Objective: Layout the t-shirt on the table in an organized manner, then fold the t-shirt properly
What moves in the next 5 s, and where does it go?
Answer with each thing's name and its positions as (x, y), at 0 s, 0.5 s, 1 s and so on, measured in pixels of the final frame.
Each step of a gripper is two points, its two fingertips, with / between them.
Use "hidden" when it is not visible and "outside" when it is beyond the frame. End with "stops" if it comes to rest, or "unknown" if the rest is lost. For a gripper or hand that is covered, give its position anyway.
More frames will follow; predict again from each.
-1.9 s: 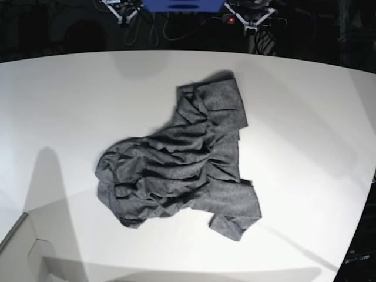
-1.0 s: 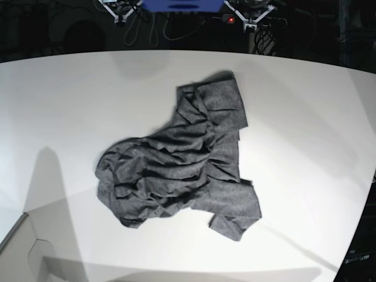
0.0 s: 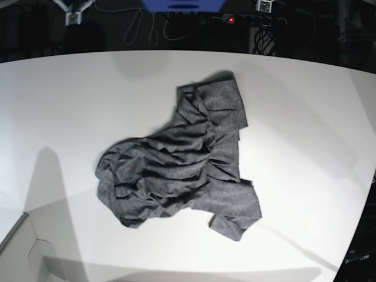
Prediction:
grey long-sleeved t-shirt: (186, 163) (186, 163) (186, 163) (186, 163) (186, 163) (186, 163) (183, 162) (168, 157) (152, 152) stops
robot's left gripper: (255, 7)/(254, 7) (254, 24)/(254, 24) (290, 76)/(283, 77) (317, 112)/(298, 117) (304, 95)/(286, 101) (300, 103)/(282, 109) (301, 96)/(283, 102) (294, 99)/(275, 104) (267, 109)/(247, 111) (230, 117)/(211, 118) (217, 122)/(215, 122)
robot's right gripper: (82, 14)/(81, 14) (55, 81)/(54, 81) (98, 142)/(78, 142) (115, 176)/(93, 175) (101, 170)/(80, 169) (109, 164)/(88, 164) (98, 164)/(97, 164) (34, 192)/(33, 192) (15, 161)/(14, 160) (20, 158)/(5, 149) (31, 149)/(15, 141)

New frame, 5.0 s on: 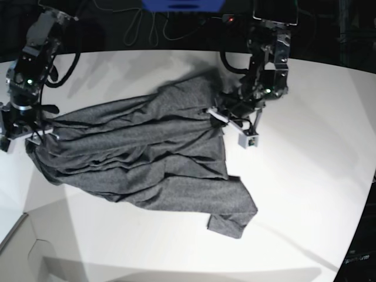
grey long-sleeved t-shirt: (153, 152) (185, 145) (187, 141) (184, 139) (184, 139) (184, 139) (184, 139) (187, 140) (204, 147) (216, 152) (217, 152)
robot's left gripper: (217, 122)/(215, 122) (282, 159)/(280, 159) (228, 123)/(227, 123) (212, 106)/(211, 105) (214, 113)/(193, 98) (273, 133)/(255, 140) (269, 140)/(253, 149) (265, 156)/(264, 156) (314, 225)/(313, 225) (328, 223)/(327, 223) (324, 216)/(314, 226)
robot's right gripper: (31, 149)/(15, 141) (59, 140)/(42, 133) (88, 131)/(70, 127) (88, 126)/(70, 122) (88, 124)/(70, 121) (88, 126)/(70, 122) (88, 135)/(69, 131) (88, 134)/(69, 130) (87, 133)/(69, 129) (88, 126)/(70, 122) (88, 124)/(70, 120)

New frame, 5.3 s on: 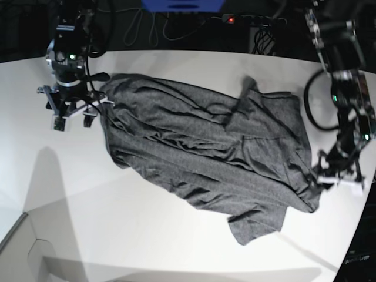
grey long-sleeved t-shirt: (216, 152) (216, 152) (216, 152) (217, 150) (232, 140) (233, 139) (234, 138) (235, 137) (231, 142) (226, 153) (223, 157)
robot's left gripper: (323, 184)/(312, 193) (302, 135)/(292, 144) (293, 135)/(291, 137) (298, 127)/(297, 128) (346, 101)/(345, 102) (348, 93)/(347, 94) (354, 101)/(348, 111) (340, 149)/(332, 158) (332, 141)/(324, 150) (333, 146)/(325, 155) (309, 199)/(299, 208)
robot's right gripper: (89, 124)/(71, 120) (89, 125)/(71, 122) (89, 125)/(71, 121) (89, 126)/(71, 122) (101, 126)/(83, 123) (117, 139)/(93, 138) (124, 152)/(100, 151) (142, 158)/(120, 161) (114, 171)/(111, 171) (95, 214)/(92, 214) (95, 208)/(77, 206)

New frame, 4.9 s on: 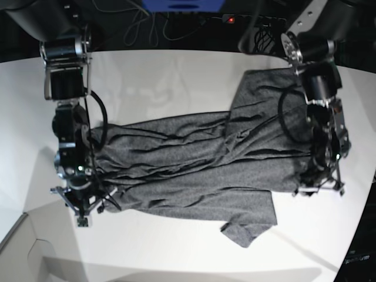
grey long-sleeved t-shirt: (223, 157) (222, 157) (220, 157) (213, 151) (206, 143) stops
robot's left gripper: (311, 183)/(302, 192) (306, 205)/(296, 213) (308, 156)/(299, 163) (315, 171)/(307, 180) (316, 185)/(307, 194) (313, 152)/(303, 159) (318, 101)/(309, 109) (307, 95)/(306, 96) (332, 94)/(332, 95) (327, 73)/(327, 74) (312, 65)/(310, 66)
robot's right gripper: (100, 209)/(88, 209) (92, 160)/(71, 158) (99, 135)/(88, 134) (82, 105)/(81, 105) (59, 95)/(58, 95) (63, 92)/(62, 92) (67, 93)/(64, 92) (67, 99)/(57, 97) (67, 100)/(58, 98) (69, 100)/(60, 98) (72, 100)/(62, 98)

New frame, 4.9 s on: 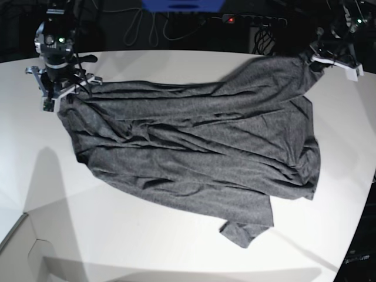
grey long-sleeved t-shirt: (207, 140) (207, 140) (207, 140) (207, 140) (207, 140) (207, 140) (207, 140) (209, 139) (213, 134) stops
robot's left gripper: (314, 69)/(313, 69) (327, 68)/(322, 71) (321, 106)/(316, 110) (301, 112)/(295, 115) (301, 109)/(289, 117) (297, 113)/(291, 117) (298, 121)/(297, 121) (311, 113)/(310, 113) (328, 89)/(328, 89) (321, 72)/(320, 72) (321, 67)/(321, 67)
robot's right gripper: (72, 100)/(62, 98) (79, 101)/(69, 99) (83, 102)/(73, 101) (82, 102)/(72, 100) (82, 104)/(72, 103) (81, 107)/(72, 106) (82, 108)/(72, 107) (81, 111)/(71, 110) (82, 111)/(72, 110) (81, 111)/(72, 110) (81, 117)/(71, 115)

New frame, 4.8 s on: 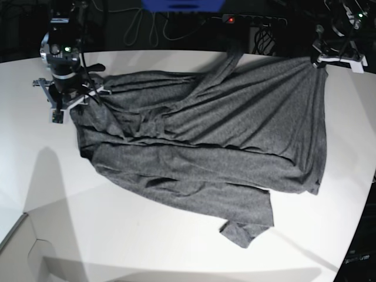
grey long-sleeved t-shirt: (214, 133) (214, 132) (214, 132) (214, 132) (214, 132) (214, 132) (214, 132) (207, 139) (200, 147) (197, 163) (200, 193)
robot's left gripper: (317, 66)/(317, 66) (322, 70)/(321, 70) (321, 73)/(321, 73) (321, 75)/(321, 75) (322, 76)/(321, 76) (322, 76)/(321, 76) (322, 76)/(322, 77) (329, 98)/(329, 99) (338, 125)/(338, 125) (352, 190)/(352, 191) (354, 264)/(354, 265)
robot's right gripper: (81, 111)/(72, 110) (101, 119)/(91, 120) (109, 122)/(93, 124) (97, 128)/(81, 130) (88, 120)/(68, 122) (85, 123)/(74, 124) (78, 124)/(77, 124) (66, 160)/(65, 160) (49, 196)/(47, 196) (47, 225)/(46, 225) (41, 268)/(40, 267)

